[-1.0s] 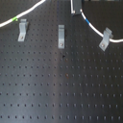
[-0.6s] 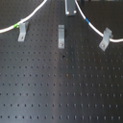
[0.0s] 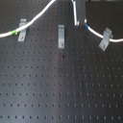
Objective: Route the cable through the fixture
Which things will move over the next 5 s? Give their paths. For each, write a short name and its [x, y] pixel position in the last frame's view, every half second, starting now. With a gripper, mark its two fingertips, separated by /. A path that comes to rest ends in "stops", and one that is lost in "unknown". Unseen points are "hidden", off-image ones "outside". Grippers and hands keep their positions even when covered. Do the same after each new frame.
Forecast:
white cable with colored tape marks: [72, 4] [65, 9] [62, 16] [61, 22] [60, 24] [60, 20] [60, 25] [60, 26] [60, 26] [60, 26] [60, 28]
robot gripper: outside [62, 14]/[62, 10] [60, 19]/[60, 15] [58, 25]/[58, 21] [56, 27]/[56, 23] [56, 23]/[56, 20] [56, 28]/[56, 25] [56, 29]/[56, 26] [55, 30]/[55, 26] [54, 31]/[54, 27] [54, 33]/[54, 29]

